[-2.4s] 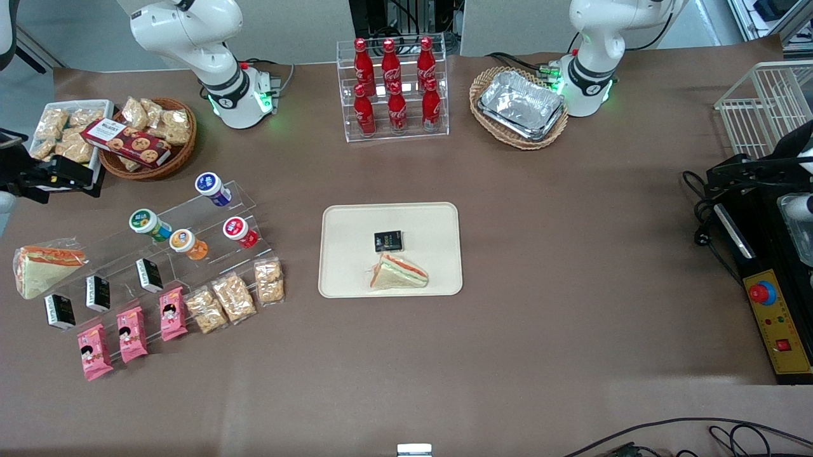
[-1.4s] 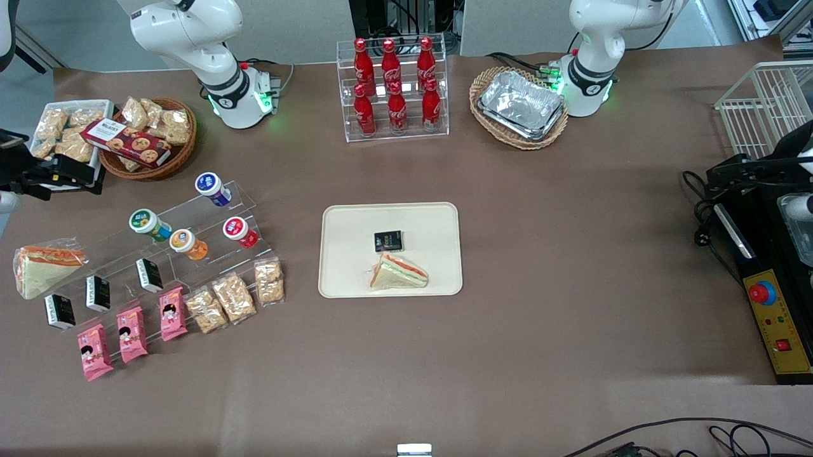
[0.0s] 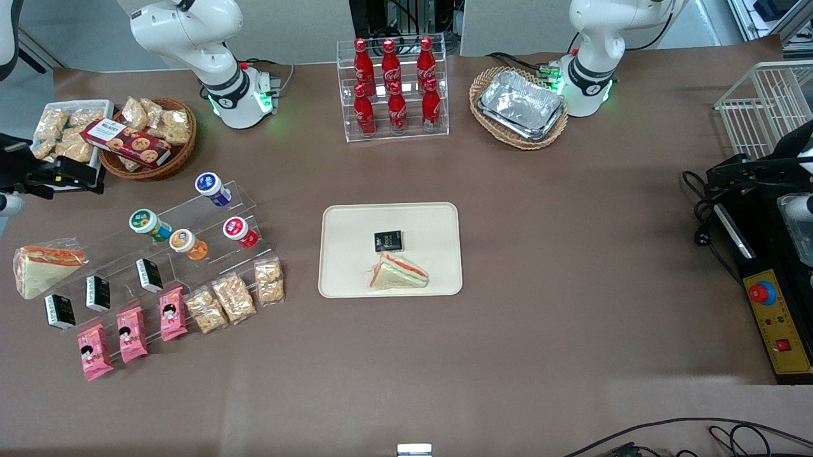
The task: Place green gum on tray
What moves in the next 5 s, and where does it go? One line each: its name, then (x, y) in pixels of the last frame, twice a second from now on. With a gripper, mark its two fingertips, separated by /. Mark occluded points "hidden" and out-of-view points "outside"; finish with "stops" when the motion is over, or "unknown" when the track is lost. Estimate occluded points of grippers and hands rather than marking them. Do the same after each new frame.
gripper: (57, 194)/(102, 190) (57, 194)/(102, 189) (57, 194)/(102, 189) (56, 194)/(102, 189) (56, 194)/(101, 190) (52, 194)/(97, 189) (52, 194)/(97, 189) (52, 195)/(97, 190) (47, 195)/(92, 190) (48, 196)/(93, 191) (65, 214)/(107, 211)

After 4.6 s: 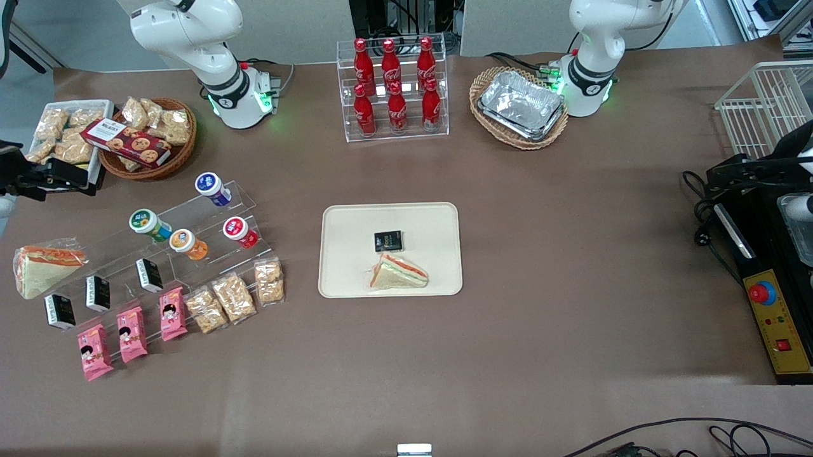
green gum bottle: (150, 225) (150, 225) (150, 225) (150, 225) (150, 225) (147, 224) (130, 218) (107, 198) (140, 191) (219, 203) (279, 222)
gripper: (49, 196)/(94, 191) (70, 218)/(111, 215) (105, 232)/(142, 228) (124, 228)/(159, 224) (135, 230)/(160, 226) (135, 229)/(157, 225) (112, 223)/(135, 218) (79, 202)/(105, 196) (109, 192)/(136, 188) (199, 203)/(226, 202) (268, 220)/(292, 221)

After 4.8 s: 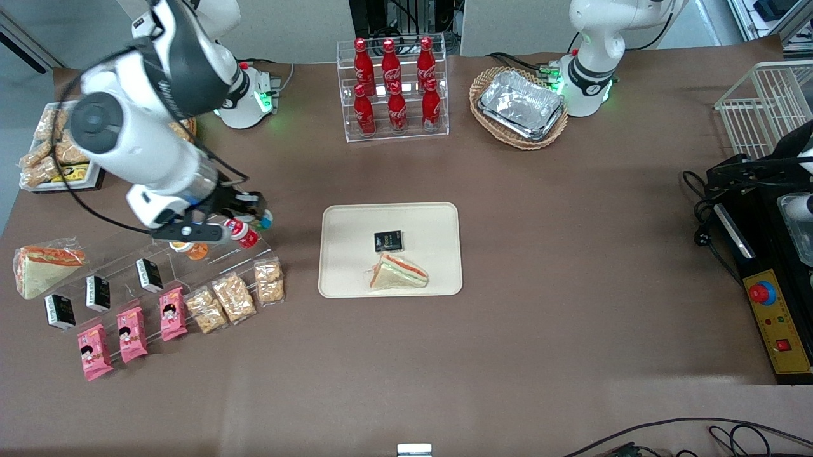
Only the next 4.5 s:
green gum bottle: (258, 217) (309, 229) hidden hidden hidden hidden hidden (337, 241) stops
gripper: (238, 215)/(262, 216) (300, 226)/(323, 227) (314, 238)/(335, 240) (326, 242)/(346, 243) (329, 242)/(349, 243) (329, 243)/(349, 244) (322, 243)/(353, 245) (290, 236)/(326, 238) (223, 222)/(262, 222) (145, 210)/(187, 209)

